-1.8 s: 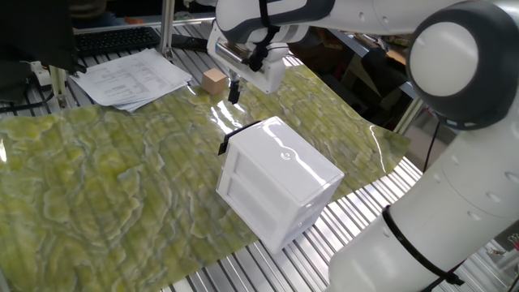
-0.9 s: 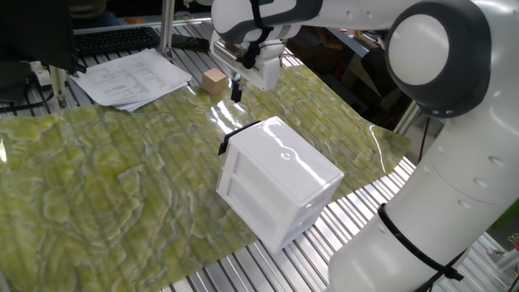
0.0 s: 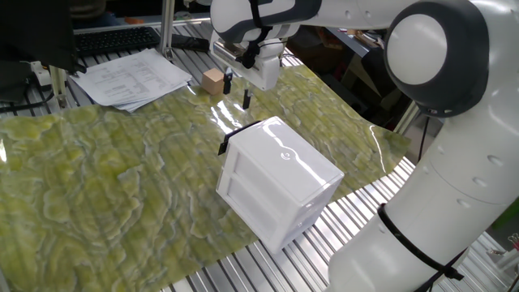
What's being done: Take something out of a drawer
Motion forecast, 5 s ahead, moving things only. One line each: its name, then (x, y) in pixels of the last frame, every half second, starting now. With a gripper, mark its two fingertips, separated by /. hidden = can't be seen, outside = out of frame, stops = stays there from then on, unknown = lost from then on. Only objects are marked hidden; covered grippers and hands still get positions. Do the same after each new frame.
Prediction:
gripper: (235, 101)/(235, 101) (235, 101)/(235, 101) (245, 111)/(223, 95) (243, 112)/(221, 96) (242, 113)/(218, 99) (242, 116)/(219, 102) (242, 120)/(219, 107) (243, 124)/(220, 110) (243, 127)/(220, 113) (243, 130)/(221, 117) (243, 133)/(221, 119)

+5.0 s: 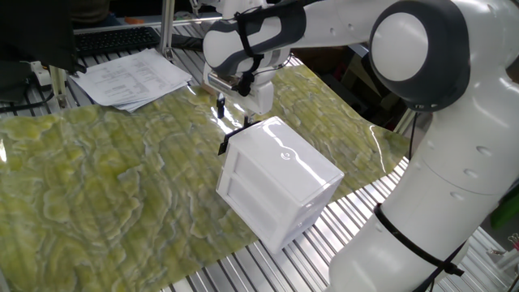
white drawer with black handle: (275, 169) (275, 169) (275, 169) (275, 169) (275, 169) (275, 169) (274, 168) (272, 165) (268, 163) (264, 159) (260, 156)
gripper: (243, 133)/(221, 119) (243, 134)/(220, 120) (242, 135)/(220, 121) (242, 135)/(219, 120) (242, 135)/(219, 120) (241, 134)/(218, 118) (240, 134)/(218, 118) (238, 132)/(216, 116) (235, 128)/(213, 112) (231, 124)/(209, 109) (227, 122)/(206, 106)

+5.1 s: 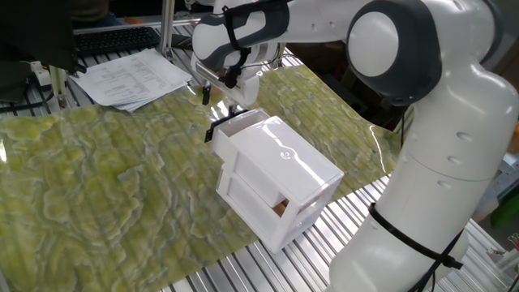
white drawer with black handle: (259, 155) (257, 153) (253, 150) (251, 147) stops
gripper: (227, 121)/(206, 106) (224, 118)/(203, 103) (220, 115)/(199, 100) (218, 111)/(198, 96) (218, 110)/(197, 95) (220, 104)/(198, 89) (223, 97)/(197, 83) (227, 94)/(198, 83) (230, 92)/(199, 84) (235, 92)/(203, 87) (242, 93)/(210, 92)

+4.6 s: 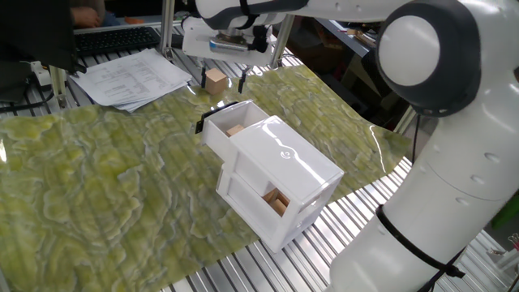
gripper: (235, 92)/(203, 87) (241, 93)/(210, 92) (246, 94)/(216, 97) (251, 99)/(224, 106) (252, 103)/(225, 110) (252, 111)/(225, 118) (251, 115)/(225, 121) (249, 119)/(223, 126) (247, 125)/(221, 132) (246, 127)/(220, 134) (245, 129)/(220, 136)

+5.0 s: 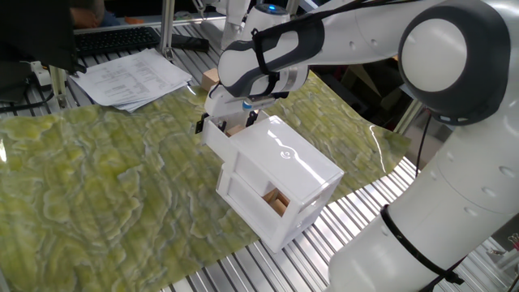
wooden cube: (238, 136) (238, 136) (238, 136) (238, 135) (238, 133) (238, 131) (238, 126) (237, 119) (237, 110) (237, 100) (237, 96)
gripper: (245, 129)/(220, 136) (246, 132)/(221, 139) (246, 132)/(221, 139) (246, 132)/(221, 139) (241, 134)/(226, 138) (241, 128)/(226, 132) (242, 122)/(227, 126) (241, 113)/(225, 117) (241, 105)/(224, 107) (242, 94)/(225, 95) (243, 91)/(225, 91)

